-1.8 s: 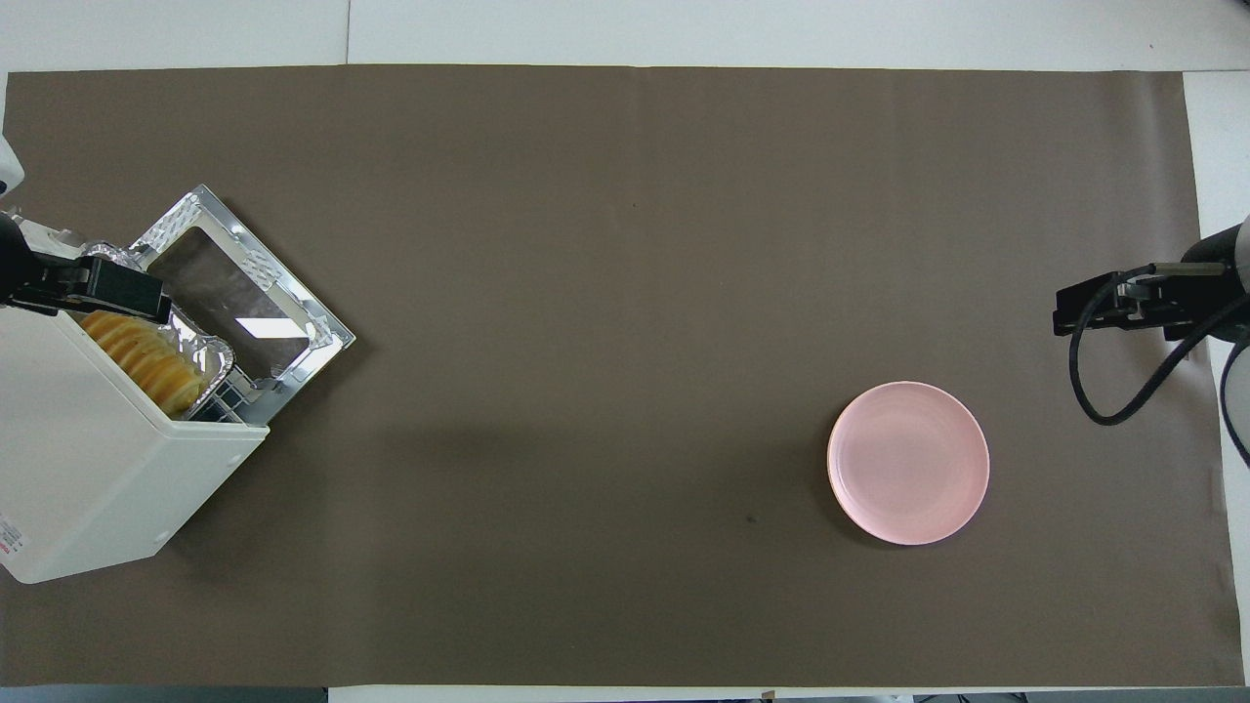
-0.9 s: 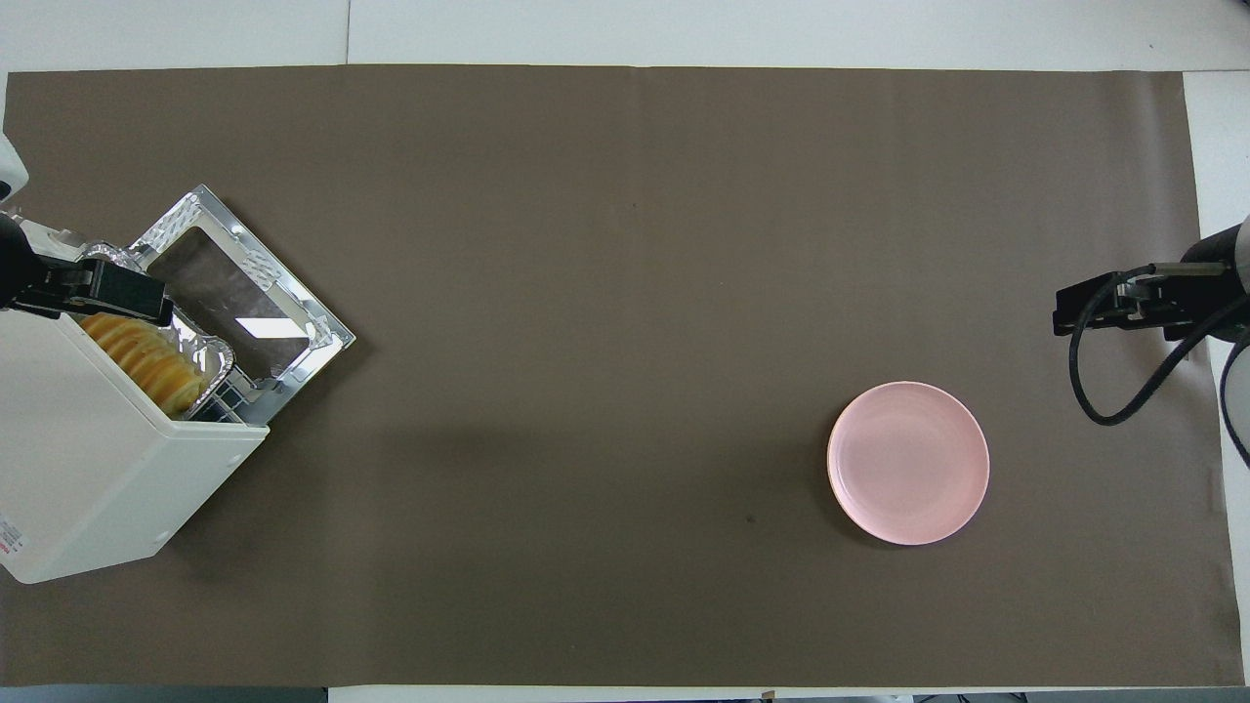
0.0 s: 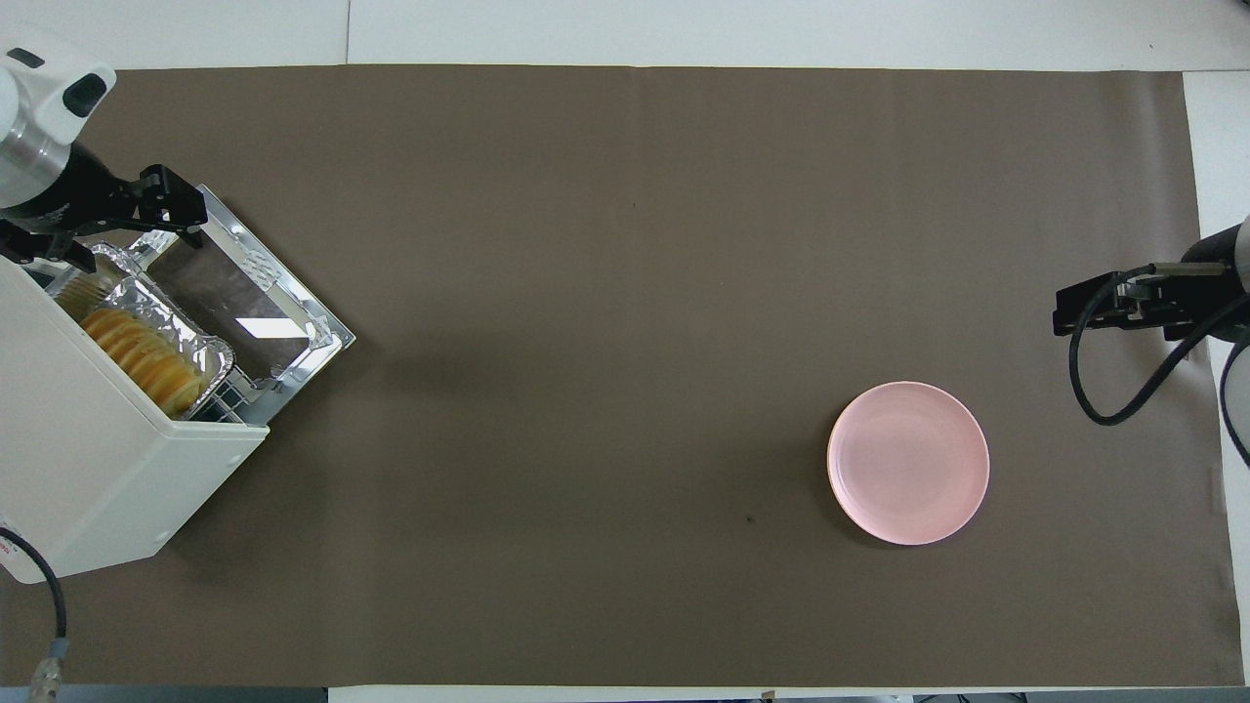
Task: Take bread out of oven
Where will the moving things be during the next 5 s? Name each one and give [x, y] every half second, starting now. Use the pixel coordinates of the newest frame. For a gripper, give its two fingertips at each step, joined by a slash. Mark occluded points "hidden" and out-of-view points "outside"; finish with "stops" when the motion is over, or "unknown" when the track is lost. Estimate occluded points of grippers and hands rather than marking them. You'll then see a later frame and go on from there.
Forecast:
aluminium foil tray: [139, 340] [139, 340] [139, 340] [139, 340] [139, 340] [152, 330] [165, 320] [262, 303] [397, 284] [498, 267] [557, 275]
golden ridged bread roll: [141, 357] [141, 357] [141, 357] [141, 357] [141, 357] [151, 344] [162, 331] [261, 311] [398, 288] [498, 267] [555, 275]
robot's left gripper: [182, 238]/[80, 261] [211, 219]/[128, 264] [215, 267]/[140, 311] [216, 287]/[143, 330] [225, 291]/[155, 332] [207, 309]/[171, 331] [212, 295]/[211, 295] [337, 257]/[336, 258] [479, 269]/[477, 269] [570, 274]/[568, 274] [606, 298]/[605, 298]

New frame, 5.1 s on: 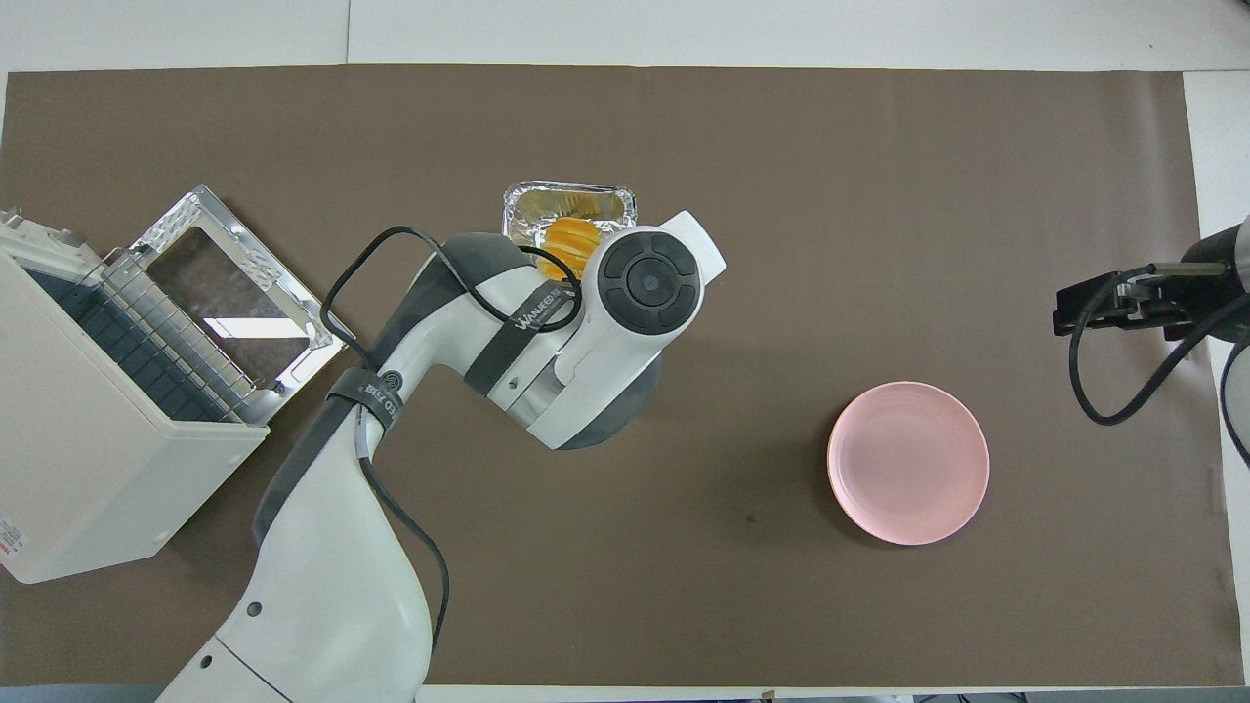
aluminium foil tray: [566, 279] [631, 320] [634, 343] [647, 363] stops
golden ridged bread roll: [564, 279] [629, 318] [632, 341] [643, 359] stops
robot's left gripper: [626, 302]/[625, 302] [674, 340]/[673, 340] [685, 366]/[683, 366] [701, 368]/[679, 366] [712, 329]/[639, 330] [543, 230]/[452, 226] [316, 223]/[211, 212] [194, 264]/[79, 265] [175, 318]/[59, 313] [172, 340]/[58, 333] [177, 335]/[64, 328]
robot's right gripper: [1159, 325]/[1057, 321] [1160, 325]/[1057, 321] [1162, 325]/[1059, 321] [1161, 327]/[1057, 323] [1136, 336]/[1034, 335] [1058, 329]/[958, 340] [885, 309]/[800, 326] [745, 352]/[671, 352] [716, 366]/[647, 364] [726, 370]/[668, 366] [714, 379]/[692, 378]

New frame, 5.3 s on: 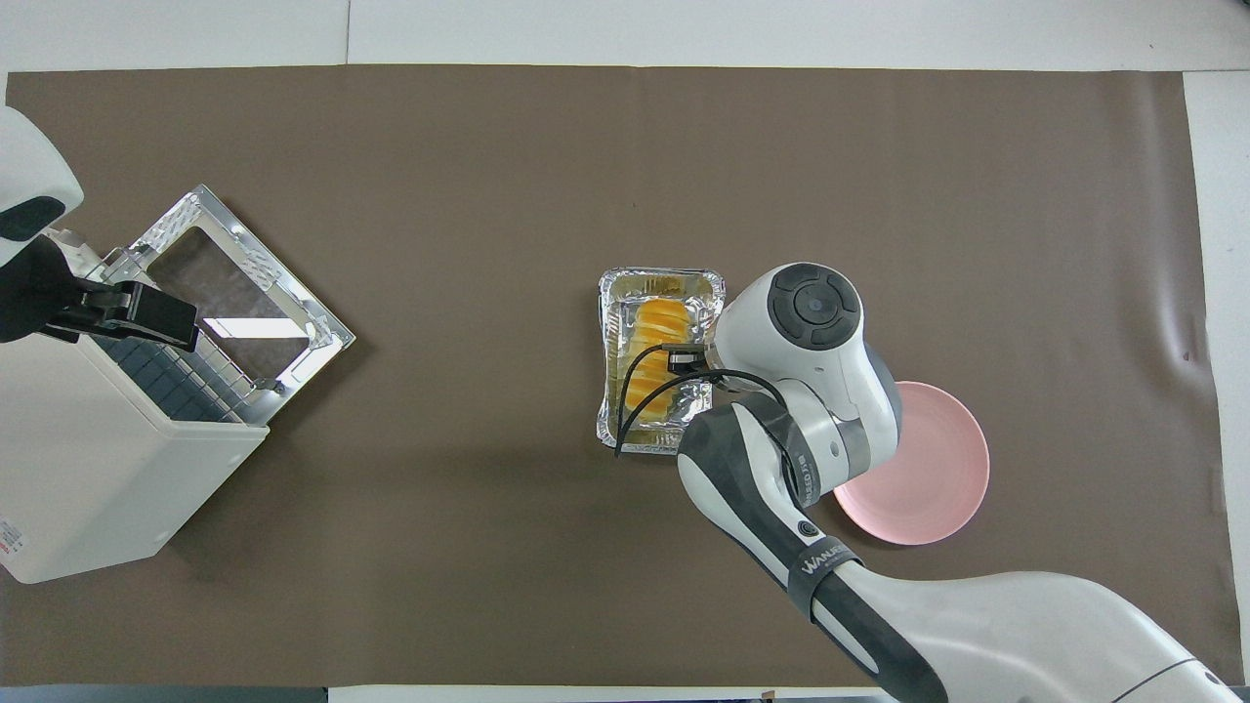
aluminium foil tray: [660, 361] [715, 316] [828, 276] [893, 275] [908, 285] stops
golden ridged bread roll: [656, 357] [708, 312] [815, 274] [877, 276] [892, 287] [895, 289] [895, 289] [890, 289] [893, 290] [913, 340] [938, 416]
robot's right gripper: [705, 372]/[704, 372] [794, 304]/[793, 304] [895, 281]/[894, 281] [922, 295]/[920, 295] [944, 302]/[940, 301] [959, 280]/[905, 276] [923, 276]/[860, 270] [908, 282]/[861, 277] [890, 283]/[883, 282] [929, 282]/[924, 282] [982, 381]/[977, 381]

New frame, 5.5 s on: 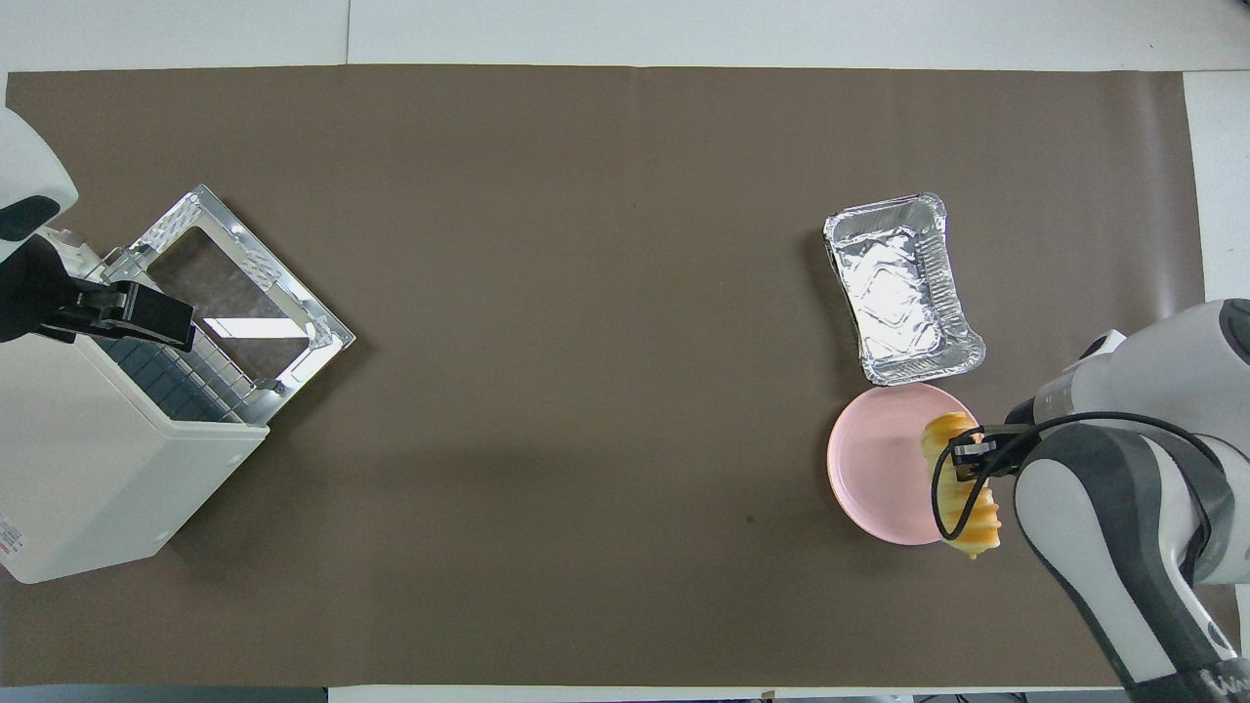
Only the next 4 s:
golden ridged bread roll: [961, 484] [946, 485] [923, 480] [909, 477] stops
robot's right gripper: [962, 468]/[957, 468] [945, 472]/[940, 472] [915, 467]/[910, 468] [925, 448]/[895, 450] [1047, 348]/[963, 354] [1141, 308]/[1042, 313] [1196, 308]/[1091, 310] stops

